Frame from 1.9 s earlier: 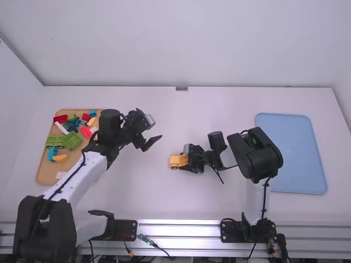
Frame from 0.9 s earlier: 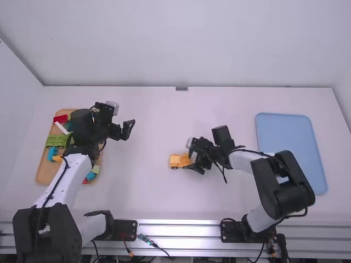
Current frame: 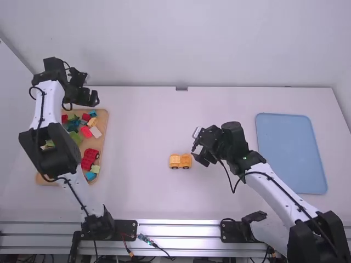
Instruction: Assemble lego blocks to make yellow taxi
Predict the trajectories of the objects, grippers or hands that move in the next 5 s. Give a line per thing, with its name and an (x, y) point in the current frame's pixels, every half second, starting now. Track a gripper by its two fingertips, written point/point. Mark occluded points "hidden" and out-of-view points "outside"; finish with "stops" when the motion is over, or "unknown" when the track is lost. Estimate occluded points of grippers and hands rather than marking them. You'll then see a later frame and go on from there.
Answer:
robot's left gripper: (78, 98)/(98, 101) (73, 108)/(87, 112) (81, 116)/(90, 120) (86, 117)/(94, 120) (89, 118)/(96, 121) (87, 116)/(97, 120) (87, 119)/(96, 121) (90, 119)/(96, 121) (90, 117)/(96, 118) (91, 119)/(97, 121) (91, 122)/(95, 123)

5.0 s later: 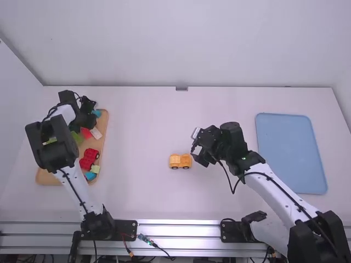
small yellow lego block: (93, 122) (94, 122) (106, 104) hidden hidden hidden hidden (188, 139) stops
robot's left gripper: (91, 122)/(95, 123) (94, 121)/(97, 122) (92, 109)/(96, 110) (143, 113)/(145, 116) (176, 130)/(176, 134) (177, 135)/(177, 139) (182, 135)/(181, 140) (190, 138)/(189, 143) (190, 135)/(189, 139) (189, 135)/(189, 139) (192, 124)/(188, 147)
robot's right gripper: (192, 153)/(203, 131) (192, 152)/(203, 130) (189, 139)/(205, 121) (201, 125)/(215, 114) (197, 128)/(201, 125) (189, 141)/(195, 134) (188, 145)/(192, 133) (189, 144)/(192, 135) (189, 144)/(191, 139) stops

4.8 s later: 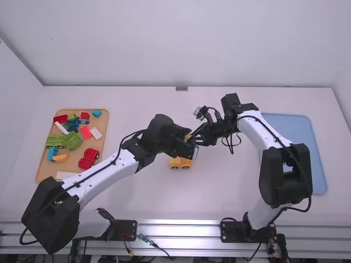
small yellow lego block: (189, 138) (190, 138) (192, 139) (192, 140) (191, 145) (193, 143) (194, 142) (198, 148) (204, 158) (204, 161) (200, 162)
robot's left gripper: (190, 131)/(188, 143) (185, 126)/(183, 151) (173, 115)/(176, 140) (180, 126)/(183, 147) (187, 131)/(188, 153) (187, 126)/(187, 148) (188, 127)/(189, 149) (181, 123)/(184, 145) (166, 121)/(170, 141) (166, 122)/(169, 143) (167, 124)/(168, 145)
robot's right gripper: (188, 141)/(190, 138) (192, 141)/(194, 137) (195, 141)/(196, 136) (196, 143)/(195, 137) (195, 149)/(194, 142) (197, 147)/(196, 140) (197, 146)/(196, 140) (199, 152)/(199, 146) (208, 165)/(208, 159) (207, 165)/(207, 158) (203, 165)/(203, 159)

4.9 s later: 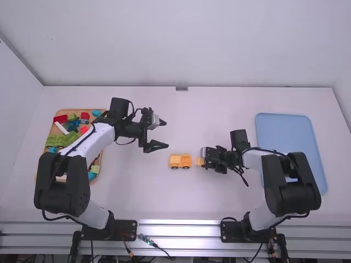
robot's left gripper: (166, 124)/(168, 145) (167, 124)/(168, 145) (167, 124)/(168, 146) (167, 124)/(168, 146) (164, 126)/(166, 147) (167, 139)/(167, 162) (175, 145)/(176, 168) stops
robot's right gripper: (203, 165)/(203, 158) (204, 164)/(204, 158) (204, 164)/(204, 158) (205, 166)/(205, 156) (204, 169)/(205, 150) (202, 160)/(206, 141) (199, 166)/(202, 145) (201, 168)/(206, 149) (200, 165)/(203, 152) (200, 164)/(203, 152) (200, 165)/(202, 156)

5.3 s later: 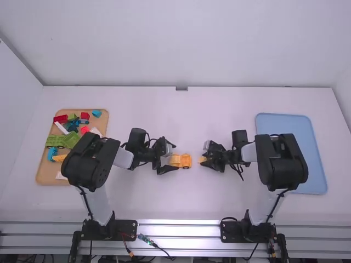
small yellow lego block: (203, 160) (201, 159) (198, 159) (192, 159) (189, 159) (186, 160) stops
robot's left gripper: (176, 147)/(178, 167) (179, 151)/(180, 172) (183, 150)/(184, 171) (185, 155)/(185, 168) stops
robot's right gripper: (201, 164)/(203, 156) (201, 162)/(202, 158) (196, 161)/(197, 156) (192, 161)/(192, 156) (186, 160)/(186, 155) (184, 163)/(184, 158) (183, 164)/(183, 159) (183, 165)/(183, 158) (186, 167)/(187, 152) (184, 156)/(184, 156) (183, 160)/(183, 160)

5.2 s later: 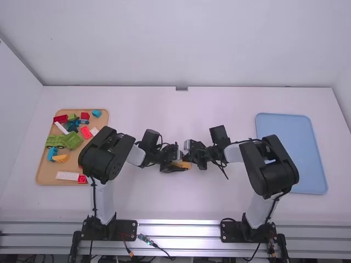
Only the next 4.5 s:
robot's left gripper: (185, 157)/(185, 169) (185, 154)/(185, 167) (184, 150)/(185, 170) (170, 138)/(175, 158) (98, 112)/(118, 113) (62, 154)/(67, 131) (57, 162)/(62, 140) (60, 164)/(64, 148) (63, 166)/(65, 153) (64, 163)/(65, 157)
robot's right gripper: (183, 159)/(183, 159) (189, 148)/(189, 148) (203, 156)/(214, 139) (204, 155)/(216, 138) (203, 148)/(216, 133) stops

